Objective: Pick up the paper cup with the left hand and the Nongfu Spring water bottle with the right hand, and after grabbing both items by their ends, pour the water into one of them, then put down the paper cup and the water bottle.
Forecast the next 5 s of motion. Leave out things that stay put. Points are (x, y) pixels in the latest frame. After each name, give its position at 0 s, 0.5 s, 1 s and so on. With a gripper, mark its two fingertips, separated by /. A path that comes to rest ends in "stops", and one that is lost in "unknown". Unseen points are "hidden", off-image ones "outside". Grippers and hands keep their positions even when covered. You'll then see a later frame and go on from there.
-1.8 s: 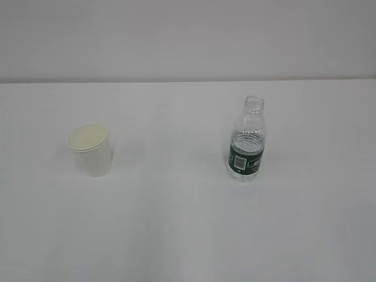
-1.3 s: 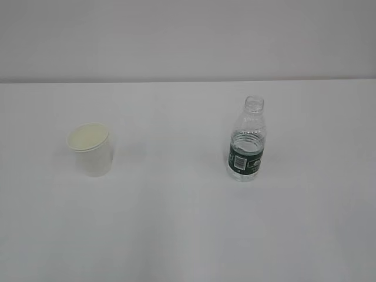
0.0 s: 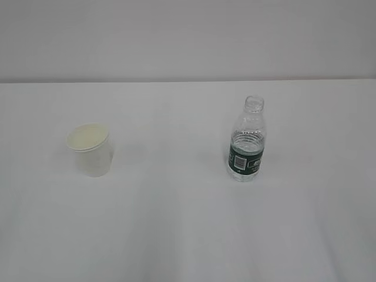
robot's left gripper: outside outside outside outside outside/(18, 78) outside/(3, 86) (17, 119)/(44, 120) (32, 140)/(58, 142) (34, 141)/(59, 144) stops
robot's right gripper: outside outside outside outside (351, 62)/outside (328, 99)/(361, 94) (306, 150)/(334, 145) (289, 168)/(317, 160) (261, 177)/(292, 166) (248, 165)/(277, 155) (237, 158)/(264, 150)

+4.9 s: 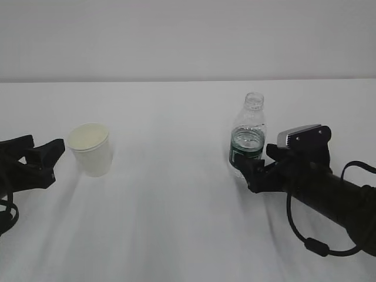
clear water bottle with green label: (248, 138) (248, 136) (249, 135) (249, 135) (249, 134) (250, 133) (252, 134) (260, 134) (274, 133) (278, 132) (281, 125)
robot's left gripper: (35, 141)/(60, 144) (36, 144)/(61, 147) (36, 144)/(61, 147) (36, 144)/(61, 147) (36, 145)/(61, 147) (36, 145)/(61, 147) (36, 145)/(61, 147) (42, 149)/(66, 152) (63, 151)/(92, 160) (54, 151)/(88, 157) (62, 159)/(94, 165)
robot's right gripper: (238, 159)/(265, 150) (232, 153)/(259, 145) (228, 146)/(254, 139) (227, 149)/(251, 142) (226, 146)/(250, 140) (229, 145)/(247, 141) (230, 146)/(245, 141) (239, 145)/(255, 138) (252, 152)/(269, 145) (254, 146)/(271, 139) (256, 140)/(274, 134)

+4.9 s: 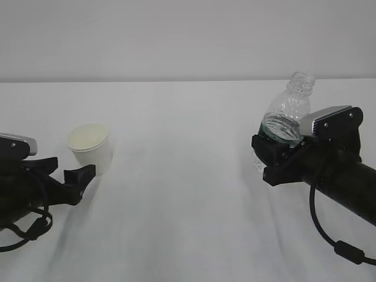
white paper cup: (90, 149) (90, 149) (90, 148) (89, 147) (88, 147) (89, 147) (89, 147) (93, 148) (113, 157) (132, 158) (155, 151)
clear water bottle with green label: (281, 125) (281, 125) (281, 125) (281, 125) (281, 125) (281, 125) (281, 125) (282, 125) (283, 125) (286, 127) (296, 131)
robot's left gripper: (58, 164)/(91, 170) (70, 155)/(102, 160) (76, 148)/(106, 153) (80, 145)/(109, 149) (78, 144)/(107, 148) (80, 150)/(109, 153) (83, 147)/(109, 150) (88, 148)/(108, 151) (112, 155)/(128, 161) (147, 161)/(160, 171) (159, 147)/(172, 158)
robot's right gripper: (256, 141)/(274, 134) (256, 140)/(274, 134) (256, 140)/(274, 134) (256, 140)/(274, 134) (256, 140)/(274, 134) (256, 140)/(274, 134) (256, 140)/(274, 134) (256, 140)/(274, 134) (256, 140)/(274, 133) (262, 140)/(280, 132) (271, 150)/(291, 143)

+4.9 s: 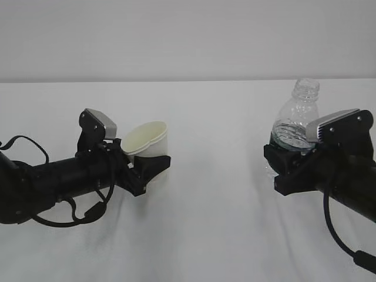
white paper cup: (147, 152) (188, 148) (213, 155) (217, 165) (232, 181) (244, 182) (252, 185) (260, 194) stops
clear water bottle with green label: (292, 132) (315, 130) (321, 132) (329, 129) (333, 132) (332, 137) (334, 141) (338, 146) (340, 142) (340, 141) (338, 145)
robot's left gripper: (154, 150)/(167, 160) (200, 148)/(212, 162) (217, 154)/(229, 169) (220, 169)/(231, 186) (240, 181)/(250, 201) (250, 177)/(261, 197) (250, 176)/(260, 197) (264, 193)/(274, 216) stops
robot's right gripper: (268, 150)/(287, 142) (289, 148)/(310, 141) (294, 150)/(316, 143) (302, 150)/(324, 143) (306, 155)/(328, 147) (306, 159)/(328, 149) (314, 163)/(335, 148) (321, 164)/(340, 145) (330, 154)/(347, 132) (333, 150)/(348, 127) (332, 153)/(344, 130)

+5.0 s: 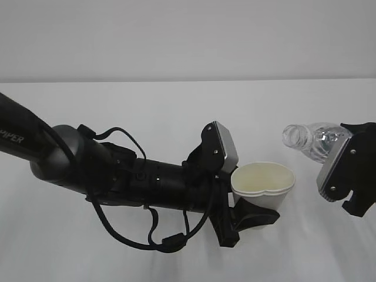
clear water bottle with green label: (338, 145) (338, 144) (338, 143) (339, 143) (339, 142) (340, 139) stops
robot's left gripper: (264, 192)/(275, 215) (264, 192)/(275, 215) (264, 192)/(275, 216) (265, 193)/(276, 217) (269, 197)/(280, 222) (269, 196)/(280, 219) stops
robot's right gripper: (332, 153)/(344, 130) (334, 148)/(344, 124) (336, 145)/(343, 121) (336, 145)/(342, 121) (336, 144)/(342, 120) (338, 139)/(344, 115) stops

